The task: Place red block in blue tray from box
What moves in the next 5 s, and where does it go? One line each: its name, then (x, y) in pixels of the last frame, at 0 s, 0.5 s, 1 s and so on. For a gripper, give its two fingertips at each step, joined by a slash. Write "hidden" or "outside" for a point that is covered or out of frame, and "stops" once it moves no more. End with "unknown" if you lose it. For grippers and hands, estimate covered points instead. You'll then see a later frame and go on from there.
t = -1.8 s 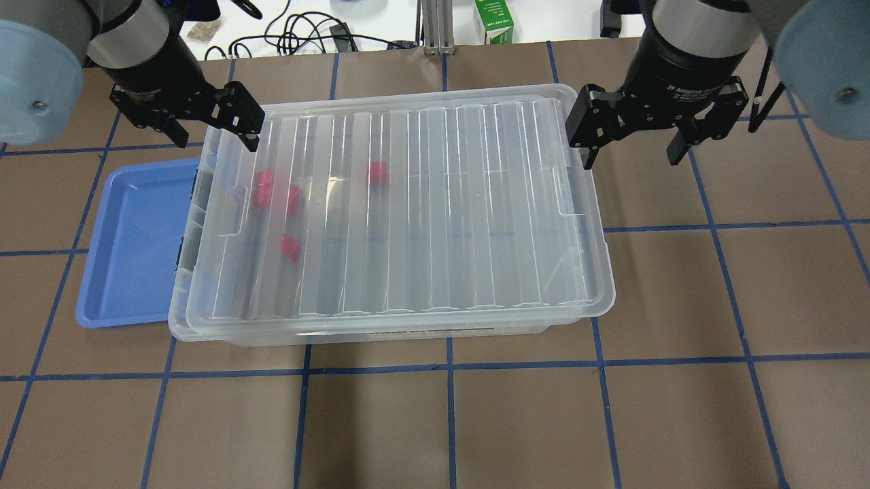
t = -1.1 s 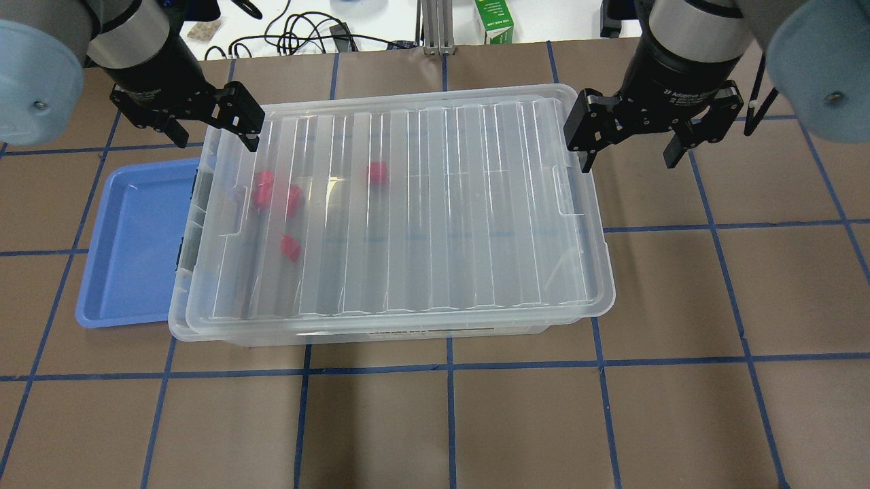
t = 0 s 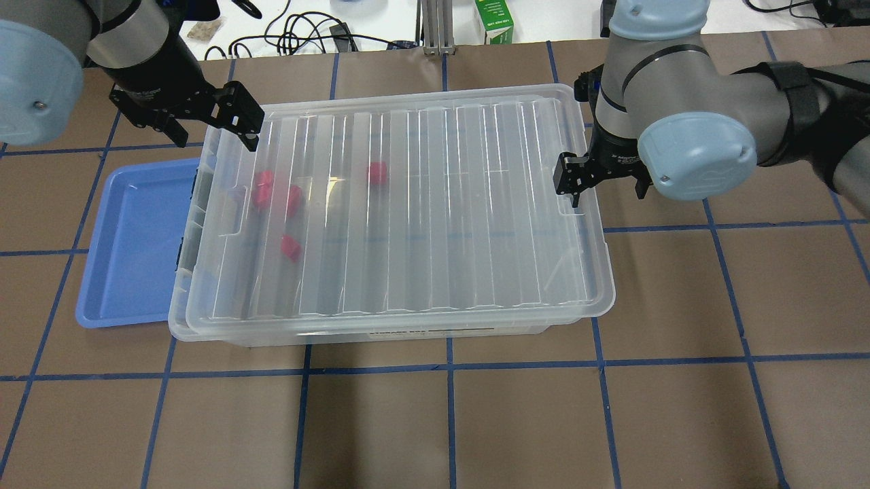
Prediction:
clear plastic box lid: (400, 208) (444, 206) (502, 203) (533, 201) stops
red block: (288, 247) (288, 247) (288, 247) (288, 247) (288, 247) (288, 247) (288, 247) (288, 247) (288, 247) (284, 237) (278, 219)
robot's left gripper: (189, 142)/(253, 145) (188, 142)/(253, 145) (188, 141)/(252, 145) (188, 141)/(253, 144) (190, 149)/(254, 144) (232, 201)/(284, 179) (257, 236)/(302, 210) (269, 251)/(309, 223) (273, 255)/(312, 228) (281, 252)/(305, 235) (281, 236)/(298, 227)
robot's right gripper: (575, 203)/(636, 196) (628, 199)/(690, 187) (708, 194)/(772, 181) (713, 182)/(777, 171) (647, 114)/(720, 112) (575, 146)/(649, 150) stops

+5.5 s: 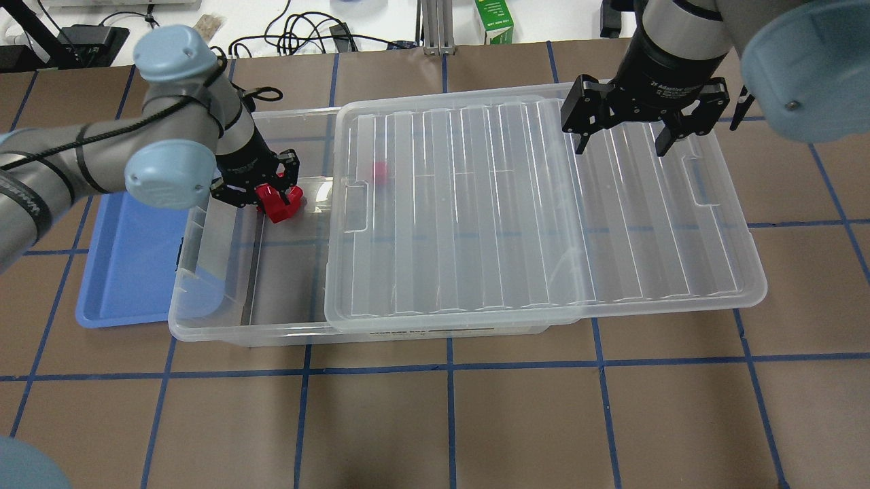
clear plastic box lid: (533, 201) (533, 201) (533, 201) (533, 201) (533, 201) (533, 201) (533, 201) (533, 201) (533, 201) (517, 202) (465, 205)
red block: (272, 202) (171, 168) (110, 173) (128, 195) (151, 209) (159, 215) stops
robot's left gripper: (253, 189)/(273, 182) (167, 152)/(190, 148) (97, 174)/(118, 173) (132, 198)/(149, 197) (141, 210)/(169, 209) (113, 186)/(162, 183) (149, 141)/(211, 140) (224, 151)/(290, 150) (199, 144)/(265, 136) (194, 144)/(260, 138) (190, 145)/(256, 139)
robot's right gripper: (580, 148)/(655, 150) (580, 148)/(655, 150) (580, 148)/(655, 150) (580, 147)/(655, 150) (580, 148)/(655, 150) (586, 146)/(661, 148) (653, 130)/(729, 131) (756, 144)/(828, 142) (767, 185)/(831, 181) (745, 199)/(805, 195) (681, 194)/(741, 191)

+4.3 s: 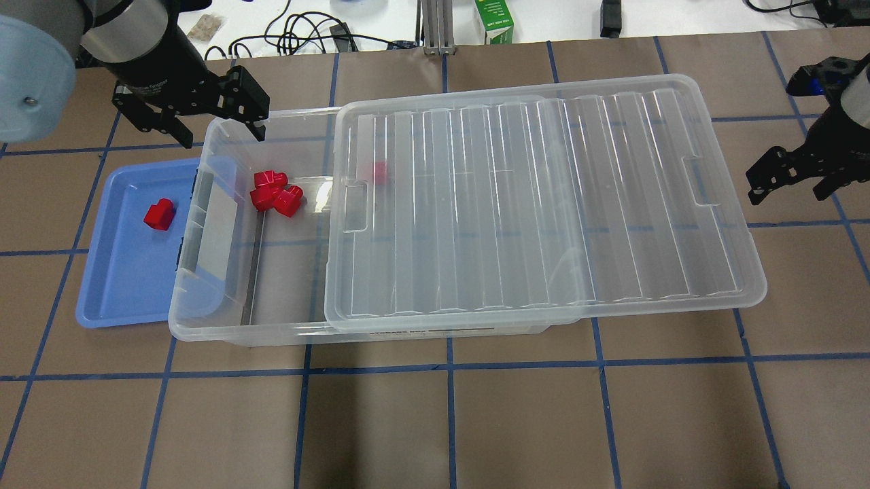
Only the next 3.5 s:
clear plastic box lid: (533, 201) (481, 204) (430, 207) (415, 208) stops
robot's right gripper: (753, 199)/(813, 195) (705, 195)/(764, 191) (630, 195)/(690, 191) (600, 197)/(660, 192) (612, 161)/(678, 157) (593, 133)/(674, 133) (579, 136)/(659, 135) (577, 136)/(656, 135)

